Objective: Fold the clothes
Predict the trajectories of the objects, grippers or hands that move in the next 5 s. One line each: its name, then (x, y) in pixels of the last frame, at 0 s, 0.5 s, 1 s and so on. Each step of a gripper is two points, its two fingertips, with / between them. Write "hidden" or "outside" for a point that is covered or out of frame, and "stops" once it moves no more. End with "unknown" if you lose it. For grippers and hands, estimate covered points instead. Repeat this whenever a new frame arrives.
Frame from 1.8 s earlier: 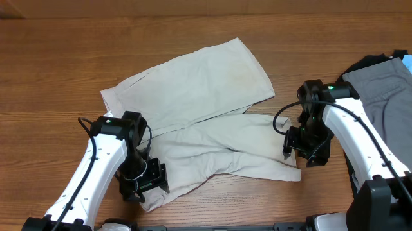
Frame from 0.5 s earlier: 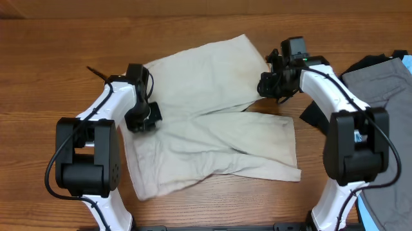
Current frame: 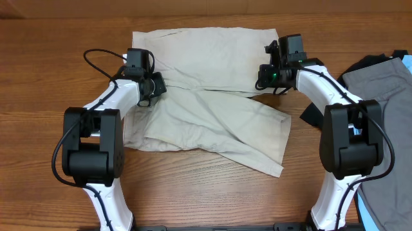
robot's left gripper: (157, 89)/(157, 89) (153, 86)/(153, 86) (151, 103)/(151, 102) (153, 106)/(153, 106) (152, 106)/(153, 106) (151, 106)/(154, 105) (151, 106)/(154, 105) (134, 99)/(145, 97) (165, 99)/(175, 97) (173, 130)/(181, 129) (166, 139)/(171, 138)
robot's right gripper: (260, 79)/(260, 79) (268, 79)/(269, 79) (277, 109)/(279, 109) (270, 111)/(281, 113) (269, 114)/(281, 113) (276, 112)/(278, 112) (276, 97)/(281, 96) (266, 95)/(286, 93) (251, 115)/(251, 115) (243, 151)/(243, 151) (251, 167)/(251, 167)

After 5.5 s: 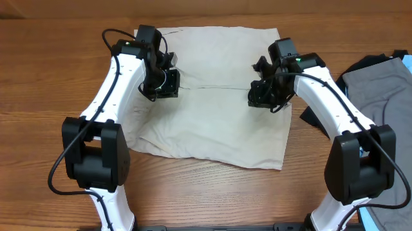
robot's left gripper: (175, 95)/(176, 95) (169, 94)/(170, 94) (167, 98)/(167, 98) (167, 98)/(167, 98) (167, 98)/(167, 98) (176, 94)/(176, 94) (182, 92)/(182, 92) (183, 103)/(183, 103) (183, 103)/(183, 103) (182, 103)/(182, 103) (182, 96)/(182, 96)
robot's right gripper: (250, 104)/(253, 104) (273, 104)/(274, 104) (278, 97)/(278, 97) (278, 105)/(278, 105) (278, 95)/(278, 95) (246, 78)/(246, 78) (213, 98)/(213, 98) (219, 100)/(219, 100) (250, 101)/(250, 101) (272, 99)/(272, 99) (290, 100)/(295, 102)

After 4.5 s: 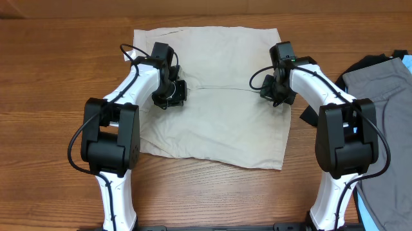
robot's left gripper: (182, 103)/(182, 103) (182, 96)/(182, 96) (139, 101)/(148, 100) (144, 101)/(158, 99) (147, 104)/(160, 102) (147, 104)/(160, 102) (147, 103)/(160, 102) (147, 103)/(160, 101) (139, 127)/(162, 123) (139, 152)/(154, 145) (131, 148)/(146, 136)
robot's right gripper: (272, 99)/(272, 99) (290, 100)/(295, 102) (286, 113)/(302, 122) (275, 155)/(289, 168) (270, 161)/(281, 174) (270, 159)/(280, 172) (272, 162)/(277, 169) (271, 165)/(276, 171) (273, 168)/(273, 168) stops

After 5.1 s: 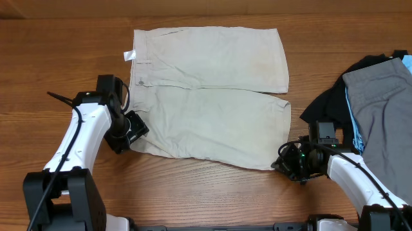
beige shorts: (208, 96) (208, 96) (208, 96) (209, 87) (209, 78) (210, 72) (209, 70) stops
robot's left gripper: (130, 148)/(145, 136) (108, 153)/(126, 137) (123, 154)/(134, 142) (130, 153)/(130, 153) (121, 122)/(122, 122) (114, 76)/(114, 76) (128, 67)/(128, 67) (133, 57)/(133, 57) (134, 53)/(139, 49) (148, 44)/(153, 41) (162, 76)/(163, 75)
robot's right gripper: (273, 167)/(273, 167) (272, 167)/(272, 167) (272, 166)/(272, 166) (274, 164)/(274, 164) (293, 108)/(293, 108) (292, 59)/(292, 59) (280, 45)/(281, 45) (274, 43)/(274, 43) (271, 40)/(278, 43) (271, 43)/(279, 46) (276, 82)/(276, 82)

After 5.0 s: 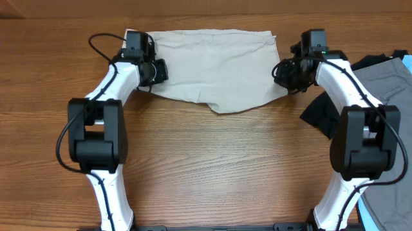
beige shorts: (208, 67) (208, 71) (218, 82) stops
robot's left gripper: (162, 76)/(163, 75) (163, 82)/(163, 82) (174, 96)/(174, 96) (204, 52)/(204, 52) (207, 63)/(207, 63) (209, 61)/(209, 61) (210, 61)/(210, 61) (208, 43)/(209, 43) (199, 51)/(199, 51) (180, 33)/(185, 32) (152, 68)/(154, 67)
robot's right gripper: (276, 82)/(276, 82) (282, 99)/(282, 99) (310, 118)/(310, 118) (276, 79)/(276, 79) (254, 88)/(254, 88) (240, 112)/(240, 112) (238, 120)/(239, 120) stops

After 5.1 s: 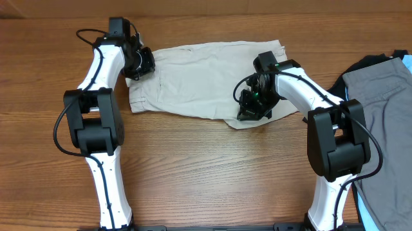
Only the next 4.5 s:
beige shorts: (218, 83) (218, 83) (218, 83) (218, 83) (218, 83) (219, 83) (216, 77) (215, 74) stops
robot's left gripper: (152, 69)/(153, 69) (135, 68)/(155, 56) (125, 84)/(148, 73) (133, 89)/(150, 81) (138, 88)/(153, 83) (147, 84)/(149, 84) (157, 57)/(159, 57) (158, 46)/(160, 46) (162, 46)/(163, 46) (162, 48)/(163, 48)
robot's right gripper: (238, 118)/(241, 119) (237, 118)/(242, 120) (236, 118)/(242, 120) (236, 117)/(243, 119) (236, 117)/(243, 119) (240, 102)/(241, 102) (213, 95)/(213, 95) (208, 108)/(208, 108) (224, 76)/(224, 76) (203, 93)/(203, 93)

